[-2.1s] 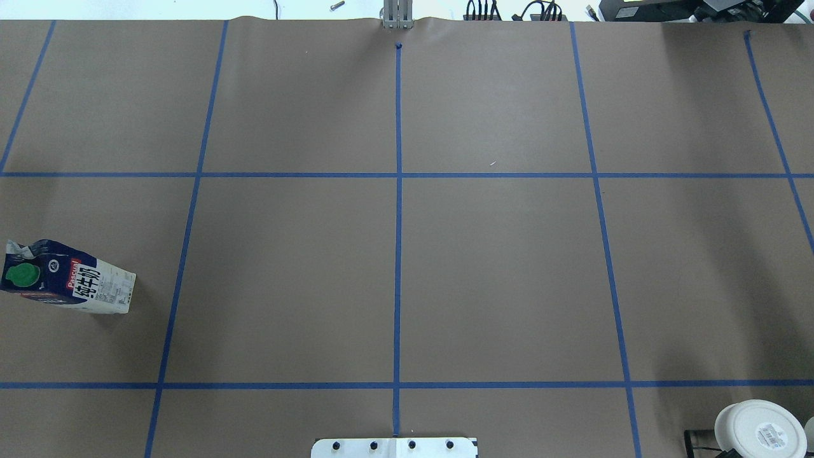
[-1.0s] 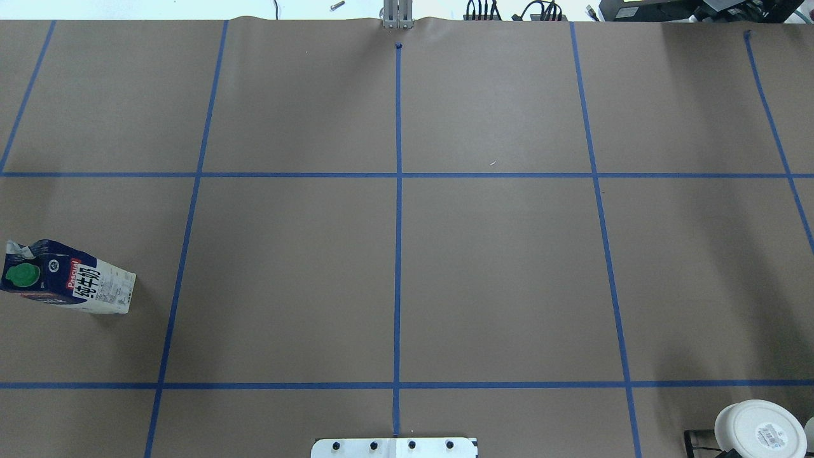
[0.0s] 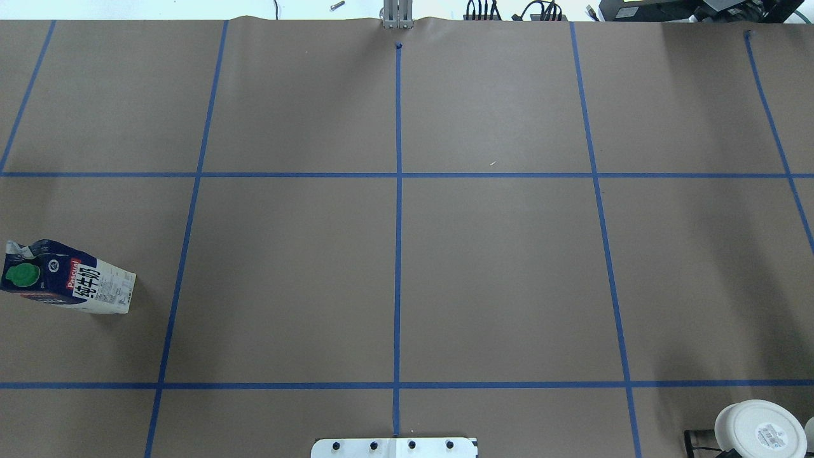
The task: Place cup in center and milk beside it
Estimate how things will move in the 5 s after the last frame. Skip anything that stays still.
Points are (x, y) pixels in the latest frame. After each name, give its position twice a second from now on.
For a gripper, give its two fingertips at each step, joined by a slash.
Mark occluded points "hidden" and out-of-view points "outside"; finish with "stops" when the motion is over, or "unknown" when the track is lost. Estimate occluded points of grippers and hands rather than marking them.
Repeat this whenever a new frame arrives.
white mug: hidden hidden hidden hidden hidden hidden hidden hidden (654, 140) (557, 143) (406, 150)
robot's right gripper: outside outside outside outside outside outside outside outside (796, 157)/(798, 156) (555, 116)/(557, 115) (422, 133)/(424, 132)

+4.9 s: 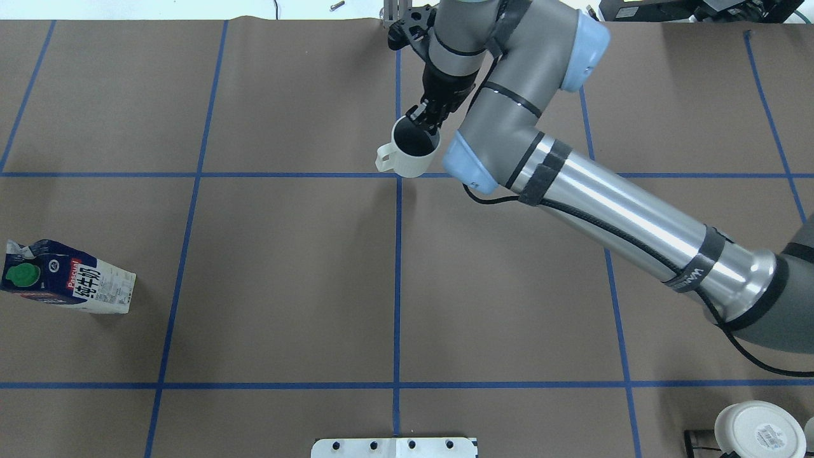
white mug: (410, 148) (384, 162) (390, 168) (396, 168) stops
robot's left gripper: outside outside outside outside outside outside/(10, 178) outside/(33, 224) outside/(46, 245) outside/(52, 262) outside/(59, 264) (13, 263)/(72, 262)
robot's right gripper: (434, 131)/(436, 130) (404, 147)/(405, 146) (414, 153)/(416, 152) (415, 157)/(431, 146) (452, 110)/(493, 90) (558, 112)/(602, 94) (564, 120)/(609, 101) (566, 123)/(610, 105) stops

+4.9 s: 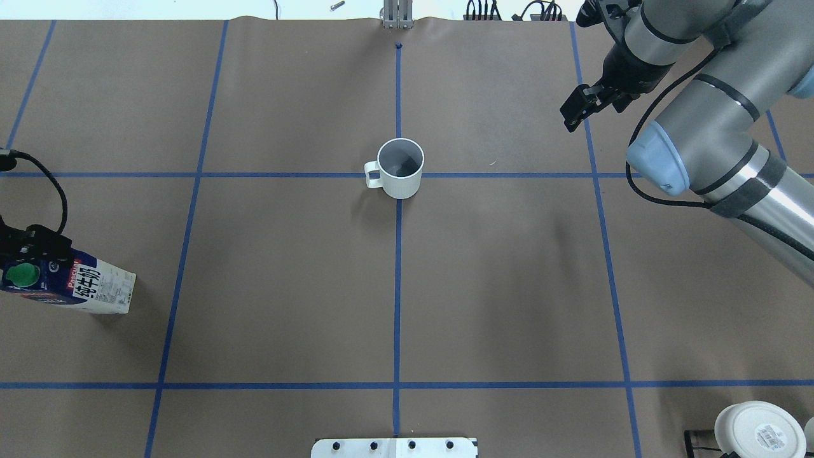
blue and white milk carton: (67, 277) (68, 277) (71, 274) (151, 215) (240, 161) (333, 111) (347, 118) stops
robot's left gripper: (11, 263)/(70, 262) (21, 265)/(75, 264) (38, 264)/(72, 263) (108, 205)/(142, 204) (228, 125)/(260, 122) (315, 87)/(344, 83) (330, 103)/(359, 100) (326, 101)/(354, 98) (299, 82)/(350, 77) (195, 89)/(252, 80) outside/(40, 122)
robot's right gripper: (570, 127)/(614, 110) (568, 127)/(613, 110) (572, 123)/(619, 107) (667, 130)/(721, 119) (766, 163)/outside (786, 171)/outside (786, 172)/outside (786, 172)/outside (785, 171)/outside (787, 167)/outside (812, 161)/outside

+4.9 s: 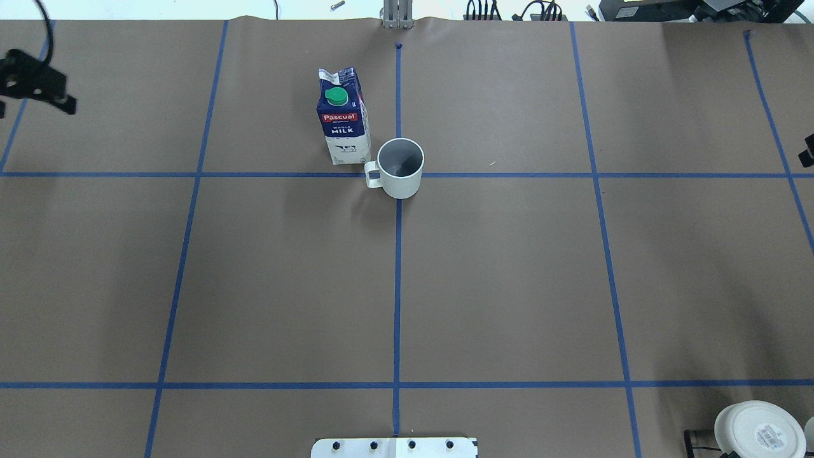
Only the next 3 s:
robot's left gripper: (6, 112)/(72, 109) outside outside outside outside stops
robot's right gripper: (806, 161)/outside outside outside outside stops

